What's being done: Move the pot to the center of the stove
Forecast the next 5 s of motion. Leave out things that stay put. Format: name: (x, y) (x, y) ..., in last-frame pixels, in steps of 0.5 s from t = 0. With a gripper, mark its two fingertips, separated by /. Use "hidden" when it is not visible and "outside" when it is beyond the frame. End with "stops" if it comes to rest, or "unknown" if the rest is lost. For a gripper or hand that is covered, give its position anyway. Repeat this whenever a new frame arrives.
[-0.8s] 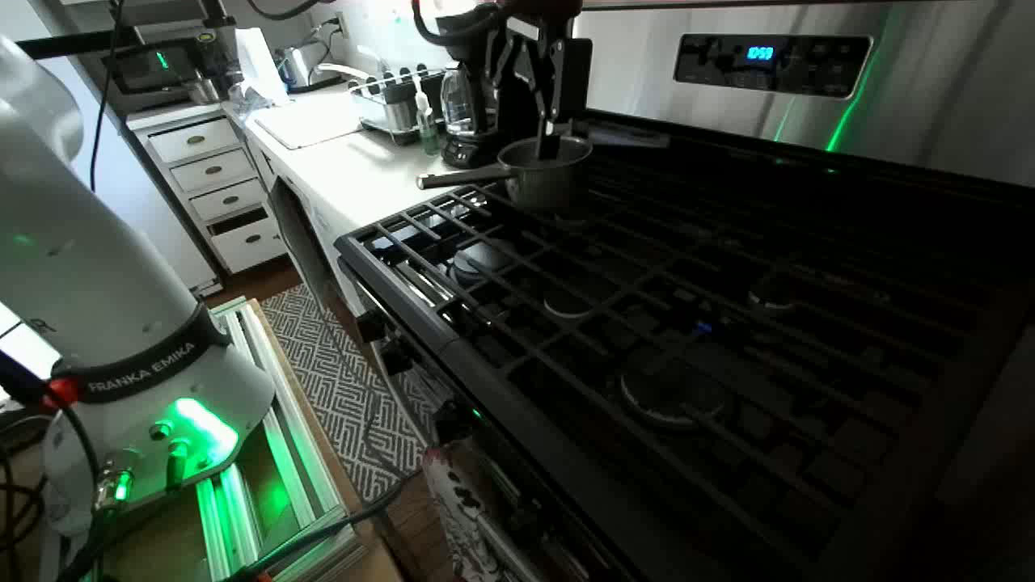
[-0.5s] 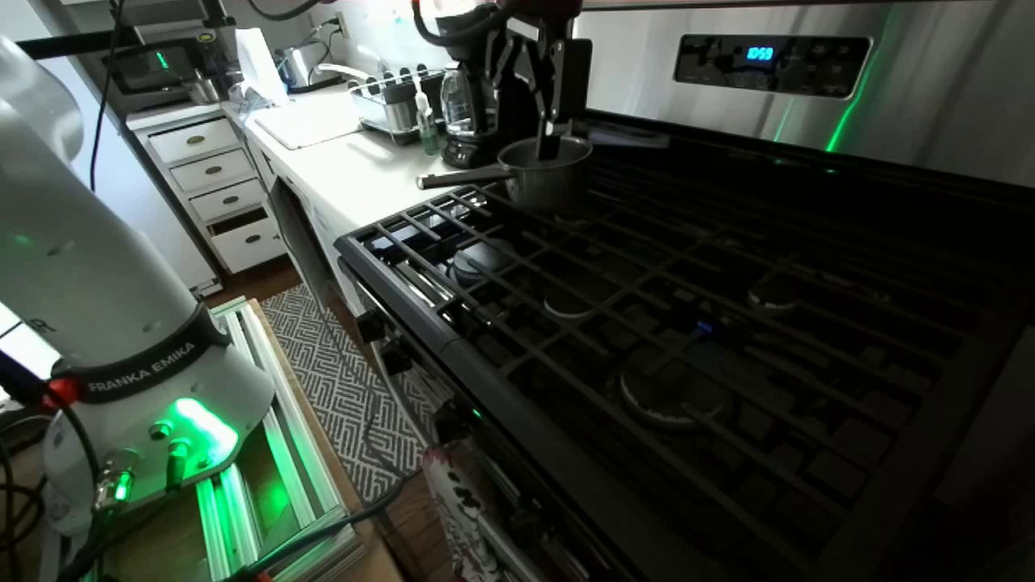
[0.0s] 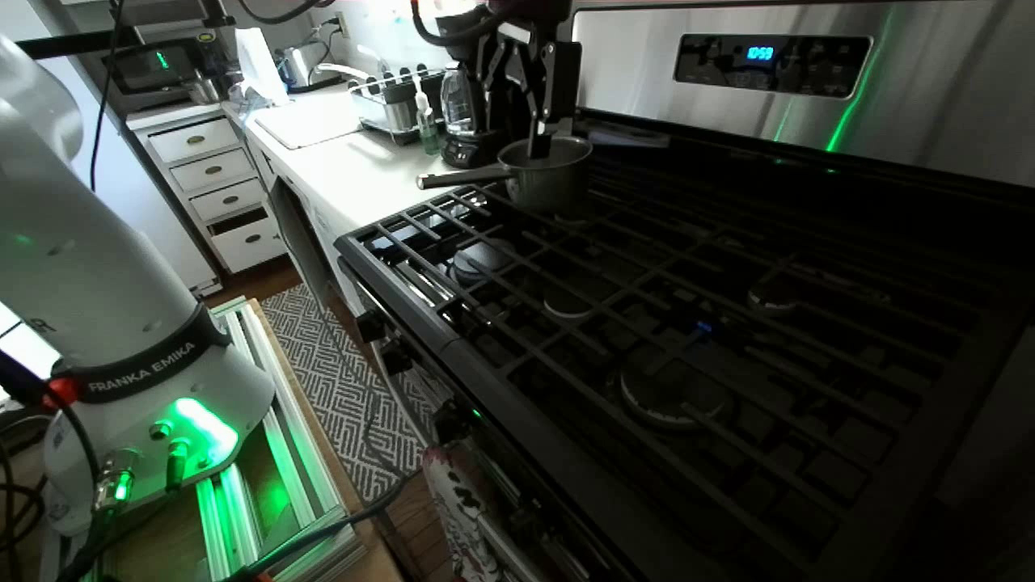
metal saucepan with long handle: (539, 173) (539, 173) (539, 173) (539, 173) (539, 173) (539, 173) (539, 173) (542, 172) (547, 171) (551, 170) (560, 175)
gripper: (539, 159)/(501, 133) (501, 165)/(468, 143) (478, 174)/(450, 152) (473, 179)/(444, 158) (466, 190)/(439, 170) (477, 191)/(453, 170) (491, 190)/(474, 176) (490, 187)/(483, 180) (491, 185)/(484, 179) (497, 174)/(491, 167) (501, 179)/(496, 172)

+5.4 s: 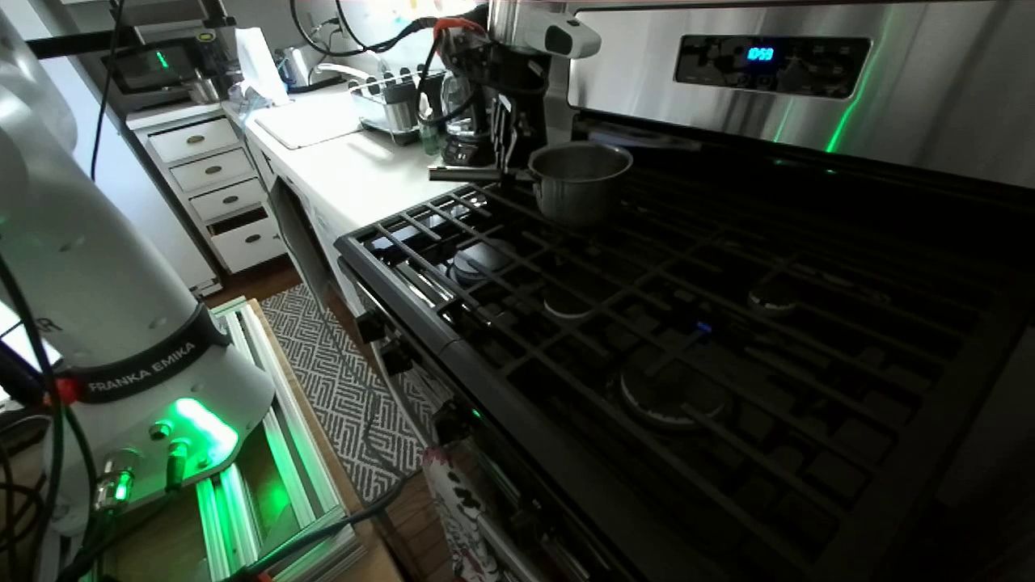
metal saucepan with long handle: (568, 181) (575, 192) (579, 198) (581, 205) (577, 212) (572, 217) (571, 223) stops
gripper: (507, 189)/(503, 181) (509, 199)/(506, 191) (513, 211)/(508, 203) (519, 218)/(511, 210) (514, 222)/(505, 215) (509, 238)/(499, 231) (506, 248)/(497, 240) (510, 251)/(493, 236) (518, 216)/(486, 195) (518, 161)/(490, 147) (500, 81)/(479, 79)

